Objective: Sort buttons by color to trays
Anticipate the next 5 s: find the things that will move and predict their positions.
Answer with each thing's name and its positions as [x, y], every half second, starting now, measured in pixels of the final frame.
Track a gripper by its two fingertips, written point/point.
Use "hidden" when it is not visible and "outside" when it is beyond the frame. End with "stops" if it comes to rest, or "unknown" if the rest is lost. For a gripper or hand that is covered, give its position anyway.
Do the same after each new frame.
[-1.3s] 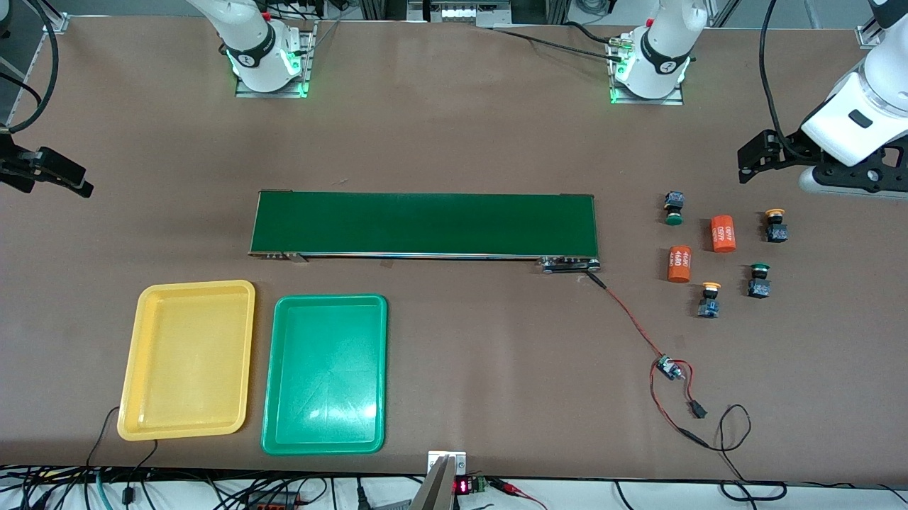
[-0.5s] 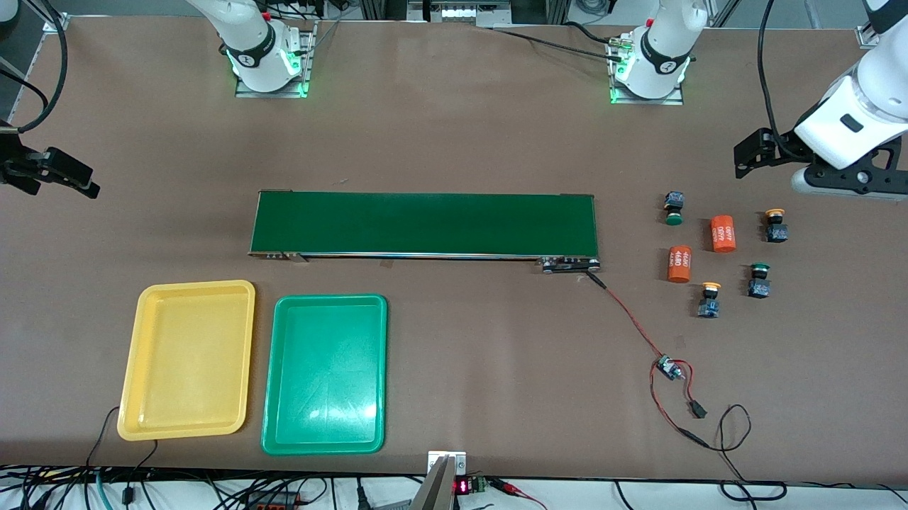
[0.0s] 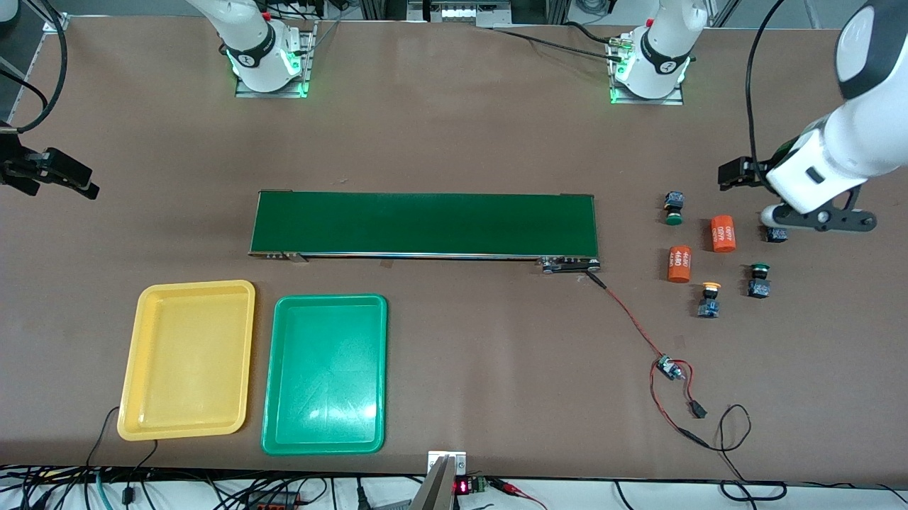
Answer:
orange cylinder: [680, 265] [680, 265] [680, 265] [680, 265] [680, 268] [680, 272] hidden [561, 226] [551, 225] [542, 225] [533, 224]
robot's left gripper: [724, 185]/[778, 189] [688, 242]/[734, 247] [656, 264]/[695, 269] [656, 262]/[693, 266] [662, 264]/[681, 266] [661, 265]/[683, 271] [583, 221]/[601, 234] [557, 206]/[563, 227] [550, 214]/[552, 236] [571, 202]/[593, 237] [635, 246]/[680, 259]
robot's right gripper: [38, 191]/[94, 194] [38, 191]/[93, 194] [38, 191]/[93, 195] [37, 191]/[92, 195] [36, 191]/[91, 195] [37, 191]/[92, 195] [37, 191]/[92, 195] [34, 191]/[89, 195] [45, 188]/[100, 191] [52, 186]/[106, 189] [63, 189]/[120, 189]

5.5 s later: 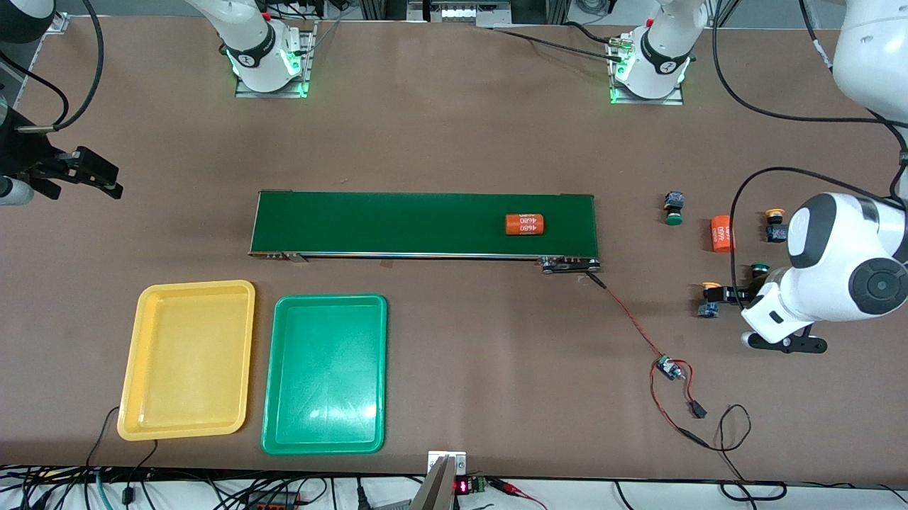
orange cylinder: [524, 224] [514, 224] [506, 224] [497, 223] [489, 221] [479, 221] [470, 221] [460, 221] [450, 221] [441, 221] [433, 221]
yellow push button: [709, 299] [709, 299] [709, 299] [703, 297] [649, 272] [564, 232] [536, 221] [528, 220] [520, 220] [511, 220] [501, 220]
robot's left gripper: [713, 297]/[757, 299] [688, 307]/[728, 308] [689, 305]/[725, 306] [694, 303]/[708, 304] [644, 280]/[659, 281] [542, 232]/[556, 232] [531, 226]/[548, 226] [545, 242]/[585, 238] [631, 280]/[673, 278] [685, 289]/[729, 293] [744, 293]/[789, 302]
robot's right gripper: [60, 194]/[117, 194] [64, 196]/[121, 196] [63, 200]/[121, 199] [59, 217]/[117, 216] [65, 191]/[122, 192] [87, 220]/[142, 218] [76, 223]/[132, 222] [50, 208]/[107, 210] [57, 202]/[114, 203] [55, 204]/[112, 204] [67, 206]/[127, 204]

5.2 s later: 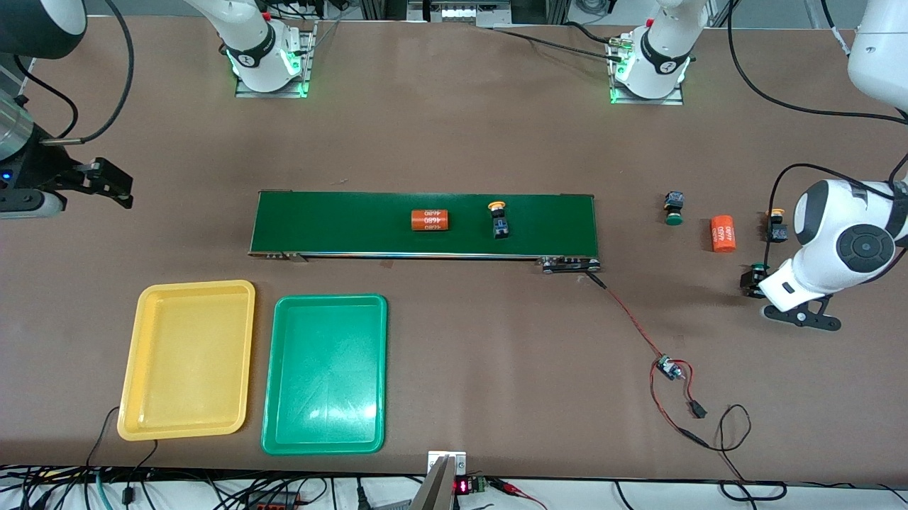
orange cylinder: [430, 221] [421, 220] [413, 220] [405, 220] [397, 220] [387, 220] [380, 220] [372, 220] [366, 220] hidden [346, 220]
yellow push button: [498, 220] [491, 220] [482, 220] [474, 220] [465, 220] [457, 220] [448, 219] [441, 218] [432, 218] [425, 218] [420, 218]
green push button: [759, 281] [759, 281] [751, 281] [709, 282] [618, 263] [551, 236] [538, 227] [532, 228] [523, 228] [515, 228] [508, 228]
robot's left gripper: [749, 288]/[793, 296] [738, 279]/[775, 286] [741, 282]/[758, 285] [700, 285]/[718, 290] [606, 264]/[623, 267] [548, 233]/[564, 234] [530, 230]/[560, 232] [590, 255]/[631, 256] [672, 256]/[712, 264] [709, 239]/[747, 247] [701, 224]/[735, 231]
robot's right gripper: [66, 206]/[126, 204] [52, 203]/[113, 204] [62, 209]/[121, 208] [58, 208]/[117, 208] [54, 209]/[114, 208] [64, 213]/[122, 212] [134, 228]/[187, 224] [245, 247]/[293, 243] [338, 246]/[381, 247] [376, 229]/[417, 229] [389, 223]/[427, 221]

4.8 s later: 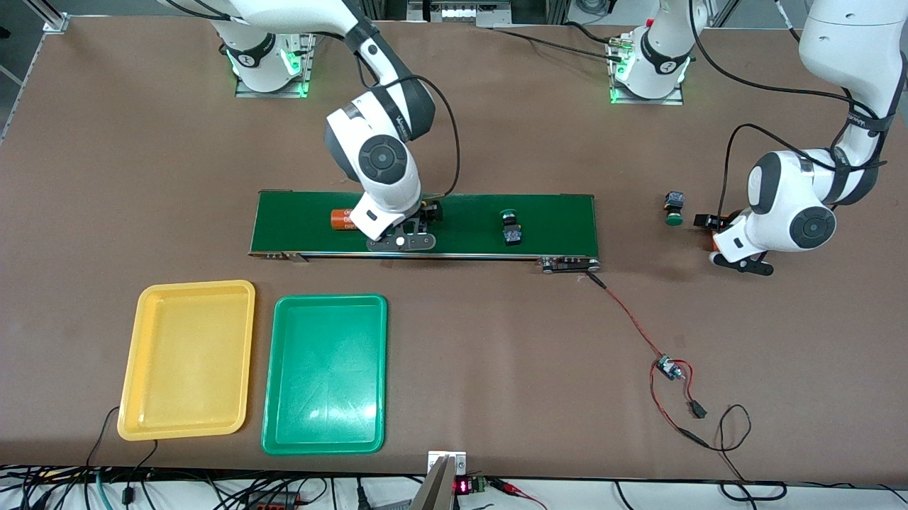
orange cylinder: [349, 220] [342, 220] [333, 219] [324, 219] [315, 218] [305, 218] [296, 218] [288, 218] hidden hidden [261, 219]
orange cylinder: [722, 234] [721, 236] [671, 233] [613, 229] [557, 225] [547, 221] [536, 217] [528, 216] [520, 216] [511, 215] [501, 215]
yellow push button: [420, 218] hidden hidden hidden [227, 299] [225, 310] [223, 322] stops
green push button: [511, 228] [502, 228] [493, 228] [484, 227] [475, 227] [466, 227] [457, 227] [449, 227] [440, 227] [431, 227] [423, 227]
robot's left gripper: [700, 223]/[736, 230] [709, 232]/[728, 236] [687, 252]/[706, 262] [598, 231]/[611, 248] [560, 214]/[564, 234] [556, 209]/[561, 240] [582, 222]/[595, 260] [618, 233]/[652, 257] [652, 217]/[691, 223] [653, 195]/[690, 199] [646, 196]/[680, 201]
robot's right gripper: [386, 224]/[425, 222] [394, 228]/[420, 227] [389, 241]/[403, 242] [299, 286]/[313, 290] [219, 309]/[233, 311] [220, 327]/[233, 326] [213, 335]/[240, 330] [222, 315]/[259, 313] [266, 275]/[308, 279] [349, 232]/[391, 238] [377, 228]/[417, 232]

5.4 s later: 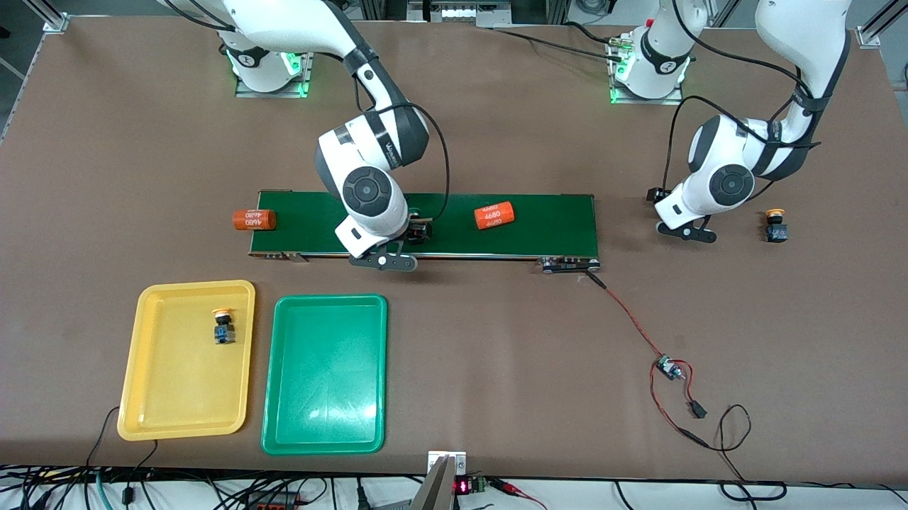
orange cylinder: [254, 220] [238, 225] [222, 231] [216, 234] [216, 234] [216, 234] [216, 234] [216, 234] hidden hidden [216, 234]
orange cylinder: [494, 215] [485, 215] [476, 215] [467, 215] [458, 215] [449, 215] [440, 215] [431, 215] [422, 215] [413, 215] [405, 215]
green push button: [416, 227] [413, 227] [410, 228] hidden hidden [346, 253] [312, 313] [304, 343] stops
green push button: hidden hidden hidden hidden hidden [552, 218] [539, 224] [529, 225] [520, 225] [511, 225] [502, 225]
robot's left gripper: [655, 200]/[689, 206] [659, 200]/[691, 205] [669, 207]/[685, 209] [622, 212]/[639, 216] [566, 202]/[583, 205] [540, 212]/[556, 213] [536, 206]/[572, 210] [621, 234]/[661, 234] [703, 234]/[743, 237] [742, 229]/[782, 235] [760, 230]/[800, 235]
robot's right gripper: [377, 232]/[416, 236] [374, 233]/[413, 237] [372, 235]/[411, 237] [372, 231]/[409, 230] [369, 229]/[386, 229] [327, 257]/[346, 259] [304, 319]/[321, 321] [295, 344]/[312, 346] [281, 343]/[311, 346] [257, 332]/[300, 337] [196, 308]/[244, 317]

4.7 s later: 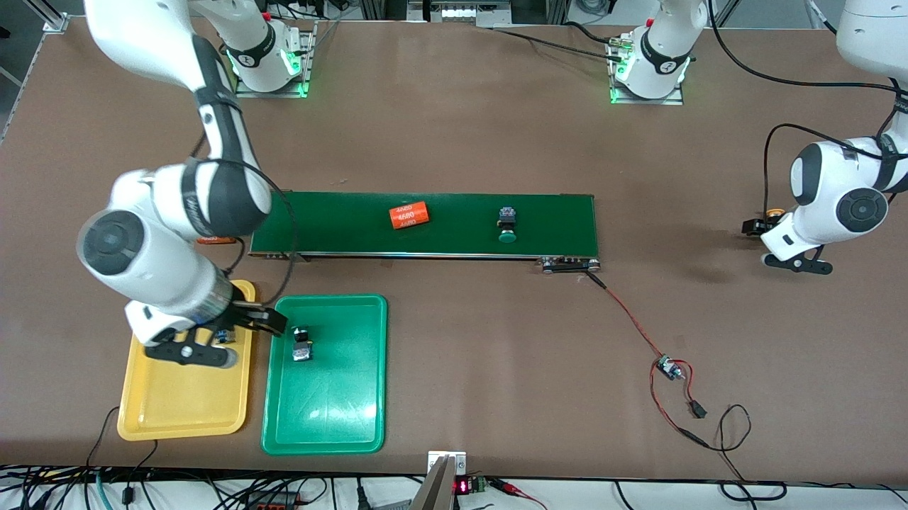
orange cylinder: [409, 215] [400, 215] [392, 215] [383, 215] [374, 215] [366, 214] [357, 214] [347, 214] [339, 214] [331, 214] [324, 214]
green push button: [506, 225] [498, 225] [492, 225] hidden hidden hidden hidden [448, 225] [438, 226] [440, 231] hidden
yellow push button: [776, 225] [776, 225] [776, 225] [776, 225] [776, 225] [776, 225] [773, 226] [712, 238] [699, 235] [630, 229] [580, 213]
robot's left gripper: [749, 232]/[789, 237] [756, 227]/[794, 232] [764, 228]/[781, 231] [764, 228]/[781, 231] [764, 228]/[781, 231] [763, 228]/[781, 231] [763, 228]/[780, 230] [700, 242]/[717, 245] [692, 240]/[710, 243] [614, 235]/[632, 237] [563, 217]/[579, 219]
robot's right gripper: [232, 327]/[278, 333] [197, 299]/[246, 308] [221, 291]/[269, 298] [323, 252]/[369, 260] [386, 225]/[429, 229] [414, 212]/[456, 215] [423, 218]/[463, 221] [407, 230]/[446, 236] [400, 235]/[438, 242] [402, 228]/[440, 233] [414, 221]/[433, 223]

